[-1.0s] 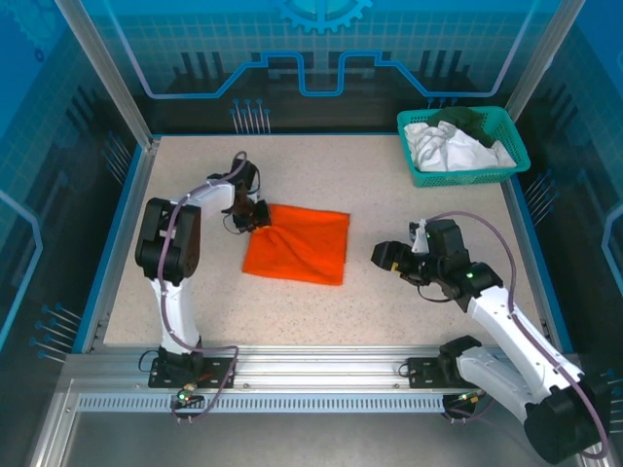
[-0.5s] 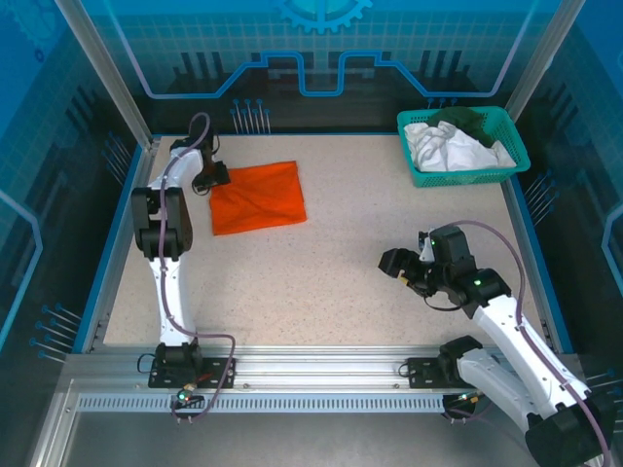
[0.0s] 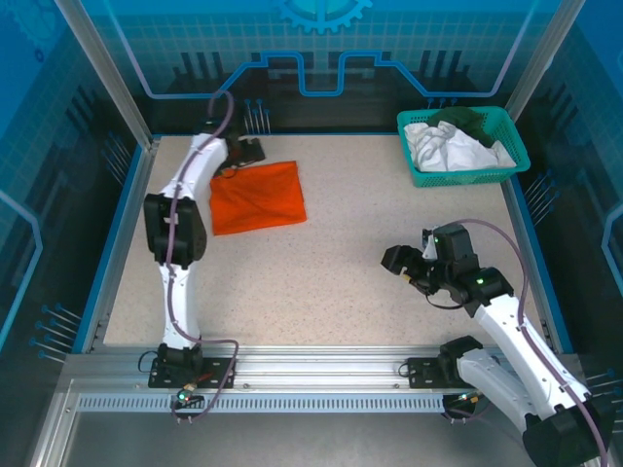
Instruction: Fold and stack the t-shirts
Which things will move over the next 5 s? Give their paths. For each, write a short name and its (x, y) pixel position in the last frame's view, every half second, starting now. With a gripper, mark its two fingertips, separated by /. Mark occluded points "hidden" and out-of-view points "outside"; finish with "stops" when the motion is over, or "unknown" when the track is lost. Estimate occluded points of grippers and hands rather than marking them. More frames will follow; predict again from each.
folded orange t-shirt: (256, 197) (256, 197) (253, 197) (238, 195) (216, 191) (213, 188) (213, 188) (213, 188) (211, 185) (210, 179) (209, 172)
robot's left gripper: (224, 170)/(254, 159) (243, 205)/(271, 197) (246, 202)/(268, 197) (226, 203)/(253, 197) (199, 194)/(228, 187) (197, 190)/(216, 178) (207, 238)/(215, 226) (201, 232)/(210, 221) (200, 229)/(209, 218) (191, 215)/(201, 204) (181, 206)/(192, 194)
robot's right gripper: (384, 260)/(403, 273) (390, 266)/(408, 279) (391, 269)/(410, 283) (390, 267)/(409, 282) (389, 258)/(408, 274) (381, 248)/(399, 264) (377, 248)/(395, 262) (383, 252)/(401, 266) (389, 255)/(407, 269) (394, 262)/(412, 276) (395, 264)/(414, 279)

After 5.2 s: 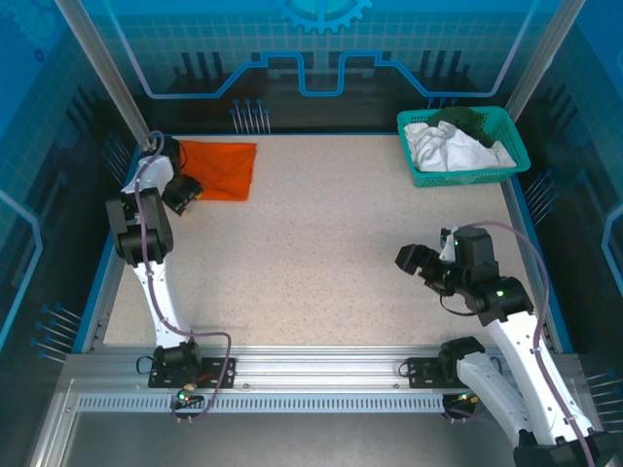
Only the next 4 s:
robot's left gripper: (185, 211)/(196, 199) (189, 195)/(208, 177) (166, 255)/(196, 236) (172, 254)/(204, 239) (183, 219)/(214, 209) (196, 225)/(228, 220) stops
robot's right gripper: (399, 257)/(419, 271) (421, 223)/(457, 238) (411, 242)/(447, 242) (412, 241)/(446, 240) (407, 215)/(440, 214) (399, 225)/(432, 218) (408, 216)/(442, 214) stops

